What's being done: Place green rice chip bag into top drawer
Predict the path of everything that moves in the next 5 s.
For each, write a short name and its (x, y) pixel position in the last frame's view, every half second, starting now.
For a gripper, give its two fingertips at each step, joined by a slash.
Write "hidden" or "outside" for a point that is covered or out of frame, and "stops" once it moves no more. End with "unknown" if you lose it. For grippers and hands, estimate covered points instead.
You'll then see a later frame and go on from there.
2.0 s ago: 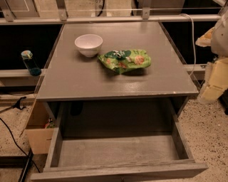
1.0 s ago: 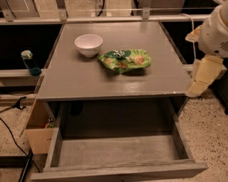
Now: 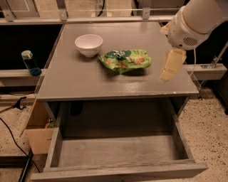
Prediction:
robot gripper with beige fingers: (163, 81)/(161, 31) (151, 80)/(149, 32) (146, 79)/(145, 33) (142, 80)/(143, 33) (138, 78)/(140, 33) (134, 77)/(135, 33) (129, 75)/(131, 34) (129, 73)/(129, 40) (128, 70)/(128, 46) (128, 68)/(128, 49) (129, 65)/(130, 50)

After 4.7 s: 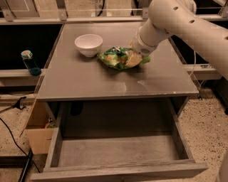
green rice chip bag: (124, 58) (126, 58) (130, 57) (136, 59) (141, 60) (146, 60) (153, 61) (154, 75) (154, 82) (149, 100) (139, 118)
robot gripper with beige fingers: (127, 66)/(128, 50) (130, 64)/(131, 49) (135, 63)/(136, 48) (141, 66)/(142, 50) (146, 67)/(146, 50) (150, 68)/(151, 51) (157, 70)/(158, 52) (158, 85)/(159, 64) (158, 92)/(159, 71) (153, 110)/(154, 90) (146, 127)/(146, 107)

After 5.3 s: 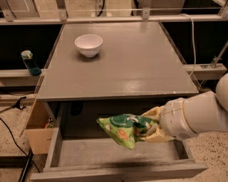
green rice chip bag: (133, 129) (131, 130) (125, 133) (121, 134) (120, 134) (121, 133) (119, 132) (117, 130) (114, 127) stops
robot gripper with beige fingers: (142, 139)/(140, 118) (140, 139)/(139, 118) (136, 140)/(134, 121) (131, 140)/(129, 122) (130, 139)/(128, 122) (130, 139)/(128, 122) (129, 138)/(126, 121) (125, 135)/(124, 119) (120, 131)/(120, 117) stops

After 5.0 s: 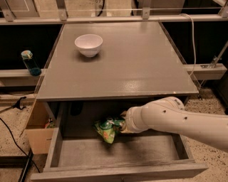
robot gripper with beige fingers: (120, 132)/(120, 117) (124, 139)/(122, 109) (127, 146)/(124, 102) (133, 146)/(130, 101) (138, 146)/(136, 100) (143, 134)/(143, 110) (152, 124)/(152, 119) (157, 121)/(157, 117) (161, 119)/(161, 114) (178, 113)/(178, 108) (196, 107)/(196, 102)

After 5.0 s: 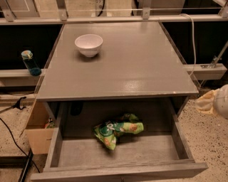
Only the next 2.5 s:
robot gripper with beige fingers: (196, 107)/(196, 102) (210, 96)/(210, 91) (218, 89)/(218, 84) (218, 82)/(218, 77) (215, 73)/(216, 68) (214, 67)/(214, 63)

